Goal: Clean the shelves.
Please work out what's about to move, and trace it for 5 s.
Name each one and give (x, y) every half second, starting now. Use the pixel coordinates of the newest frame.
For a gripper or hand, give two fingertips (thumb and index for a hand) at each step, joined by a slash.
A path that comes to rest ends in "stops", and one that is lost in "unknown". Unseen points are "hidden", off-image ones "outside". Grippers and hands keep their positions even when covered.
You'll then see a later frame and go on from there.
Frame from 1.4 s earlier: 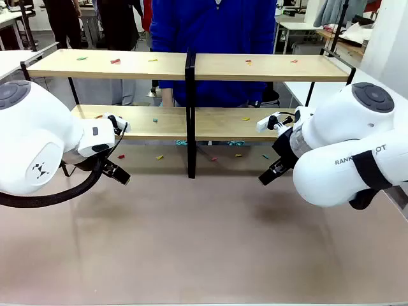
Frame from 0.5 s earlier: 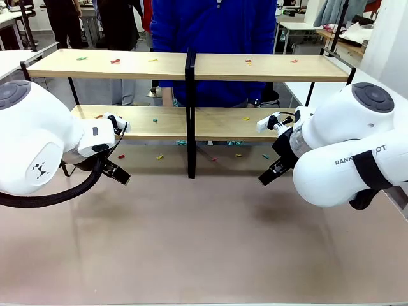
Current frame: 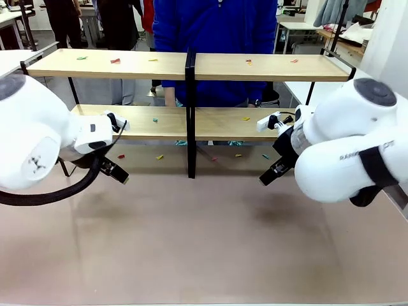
teal microfiber duster: (207, 133) (207, 133) (207, 133) (207, 129) (201, 70) (178, 1) hidden hidden hidden hidden hidden
teal microfiber duster: (221, 133) (222, 133) (222, 133) (223, 133) (235, 132) stops
hand on the left: (177, 122)/(173, 129) (177, 122)/(173, 129) (177, 121)/(173, 129) (183, 110)/(178, 118) (191, 45)/(186, 55) outside outside outside outside (176, 1)/(167, 0) (177, 1)/(168, 0)
robot's left gripper: (126, 182)/(105, 167) (44, 95)/(21, 80) outside outside outside outside outside outside outside outside outside
robot's right gripper: (284, 169)/(262, 183) (343, 119)/(320, 134) (397, 73)/(370, 93) (395, 56)/(366, 76) (389, 57)/(361, 76) (390, 41)/(360, 57) (393, 34)/(361, 39) (389, 39)/(357, 42) stops

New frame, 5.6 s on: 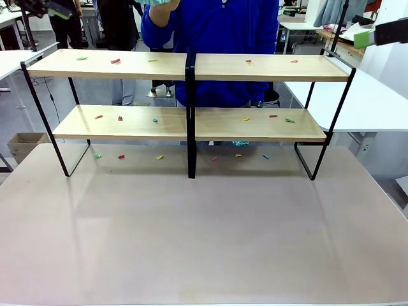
teal microfiber duster: (148, 1) (142, 1) (140, 1) (140, 1) (142, 2) (144, 3) (144, 2) (117, 4) (32, 4) hidden hidden
hand on the left: (178, 1)/(168, 1) (179, 2)/(169, 1) (180, 2)/(170, 2) (180, 2)/(170, 2) (181, 2)/(172, 2) (182, 2)/(173, 3) (184, 1)/(176, 2) (221, 80)/(216, 85) (194, 119)/(189, 127) (184, 124)/(179, 131) (183, 123)/(178, 131)
robot's left gripper: outside/(78, 12) outside/(88, 13) outside/(117, 21) outside/(134, 10) outside/(149, 6) outside/(152, 1) outside/(151, 1) outside/(123, 6) outside outside outside

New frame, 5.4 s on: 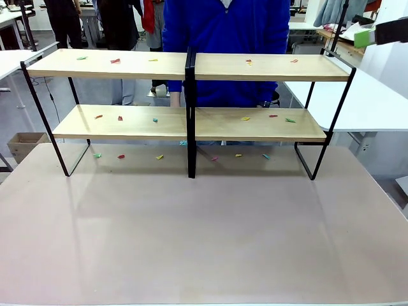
teal microfiber duster: hidden (22, 108) (44, 176) (65, 206) (83, 199) (102, 191) (117, 189) (129, 186) (140, 180) (148, 176) (148, 179)
teal microfiber duster: (214, 130) (219, 54) (198, 21) (169, 17) (139, 23) (108, 29) (83, 31) (81, 23) (93, 11) (116, 22) (185, 126)
red paper scrap: (115, 61) (115, 61) (115, 61) (106, 61) (90, 60) (73, 60) hidden hidden hidden hidden hidden
hand on the left: (182, 122)/(178, 130) (194, 47)/(191, 56) (183, 15)/(177, 23) (164, 6)/(161, 15) (143, 6)/(146, 15) (123, 6)/(131, 16) (105, 6)/(114, 17) (101, 5)/(109, 14) (106, 3)/(112, 9) (119, 17)/(123, 21) (167, 98)/(164, 106)
hand on the right: (252, 121)/(256, 129) (261, 118)/(265, 126) (259, 116)/(262, 124) (256, 117)/(259, 124) (255, 118)/(258, 126) (254, 119)/(258, 127) (254, 119)/(257, 126) (253, 118)/(256, 126) (252, 118)/(255, 126) (249, 118)/(253, 126) (244, 119)/(247, 127)
robot's left gripper: outside outside outside outside (6, 227)/(6, 225) (83, 211)/(80, 210) (115, 207)/(112, 206) (120, 203)/(116, 203) (145, 198)/(141, 198) (144, 200)/(139, 200) (141, 203)/(137, 203)

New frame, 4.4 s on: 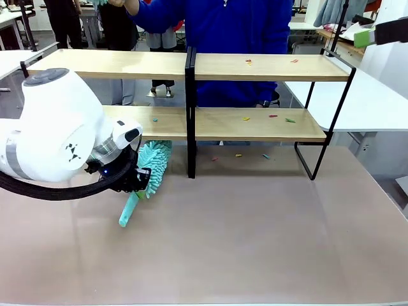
teal microfiber duster: (148, 176) (148, 179) (127, 177) (100, 174) (79, 166) (77, 162) (76, 161) (79, 169) (82, 177) (52, 176) (13, 116)
teal microfiber duster: (102, 1) (171, 105) (198, 129) hidden (188, 128) (177, 94) (167, 69) (164, 81) (161, 92) (140, 93) (114, 92)
orange paper scrap: hidden hidden hidden (98, 117) (98, 117) (98, 117) (98, 117) (98, 117) (98, 117) (98, 117) (82, 117)
red paper scrap: hidden (120, 119) (120, 119) (120, 119) (120, 119) (120, 119) (120, 119) (120, 119) (120, 119) (114, 119) (86, 117)
hand on the left: (110, 1)/(115, 4) (157, 81)/(156, 89) (173, 122)/(169, 129) outside (178, 105)/(175, 112) (171, 68)/(165, 74) (165, 40)/(159, 44) (167, 49)/(161, 53) (169, 58)/(163, 62) (152, 56)/(154, 63) (133, 54)/(137, 61)
robot's left gripper: (144, 198)/(140, 198) (144, 203)/(140, 203) (126, 202)/(122, 203) (108, 202)/(103, 203) (92, 196)/(88, 197) (89, 187)/(85, 188) (94, 186)/(90, 187) (109, 192)/(105, 192) (75, 196)/(72, 195) (4, 201)/(4, 198) outside

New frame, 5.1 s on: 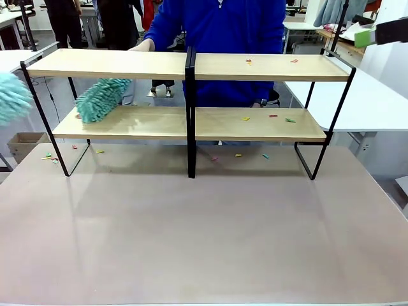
teal microfiber duster: (5, 101) hidden hidden hidden (3, 112) (44, 157) (86, 203) (91, 206) (101, 198) (104, 180) (99, 178)
teal microfiber duster: (108, 92) (92, 89) (76, 86) (130, 80) (184, 128) hidden hidden (194, 131) (207, 128) (226, 89) (217, 83)
orange paper scrap: (78, 117) (76, 139) (73, 161) (73, 161) (73, 161) (73, 161) (73, 161) (73, 161) hidden hidden hidden
red paper scrap: (79, 116) (70, 136) (62, 156) (62, 156) (62, 156) (62, 156) (62, 156) hidden hidden hidden hidden
hand on the left: (129, 54)/(133, 61) (120, 52)/(125, 60) (112, 50)/(117, 59) (128, 51)/(134, 59) (168, 103)/(164, 110) outside outside (182, 118)/(177, 126) (190, 108)/(186, 115) (203, 55)/(197, 61) (215, 53)/(208, 57)
hand on the right: (248, 117)/(251, 124) (247, 117)/(250, 124) (246, 117)/(249, 124) (245, 118)/(248, 126) (242, 120)/(245, 128) outside outside (251, 120)/(254, 128) (254, 117)/(257, 124) (261, 117)/(265, 125) (263, 118)/(266, 126)
robot's left gripper: outside outside outside outside outside outside (56, 218)/(55, 215) (61, 226)/(60, 223) (82, 217)/(81, 216) (94, 201)/(90, 201) (89, 201)/(85, 201)

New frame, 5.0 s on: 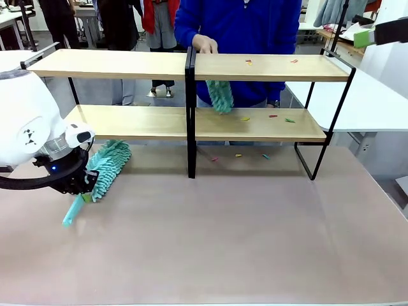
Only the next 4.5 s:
teal microfiber duster: (99, 178) (82, 173) (87, 172) (92, 171) (87, 176) (53, 205) (45, 214) (45, 214) (48, 190) (30, 79)
teal microfiber duster: (217, 83) (244, 97) (266, 99) (289, 101) (304, 101) (278, 98) (204, 131) (191, 133) hidden (190, 133)
yellow paper scrap: (246, 119) hidden hidden hidden (327, 168) stops
red paper scrap: (273, 116) (273, 116) (283, 128) (293, 140) (302, 149) stops
hand on the left: (215, 53)/(208, 57) (238, 62)/(232, 67) (255, 71)/(248, 75) (271, 79)/(265, 84) (279, 83)/(273, 88) (247, 79)/(243, 85) (186, 115)/(182, 122) (180, 120)/(175, 127) outside (178, 115)/(173, 123)
hand on the right: (263, 118)/(266, 126) (264, 117)/(267, 125) (265, 118)/(268, 125) (267, 118)/(270, 125) (267, 118)/(271, 126) (265, 119)/(268, 127) (259, 120)/(263, 128) outside outside (250, 120)/(253, 128)
robot's left gripper: (89, 201)/(85, 201) (77, 198)/(72, 199) (71, 189)/(66, 190) (73, 189)/(68, 189) (89, 191)/(85, 191) (14, 224)/(13, 222) (14, 224)/(13, 222) outside outside outside

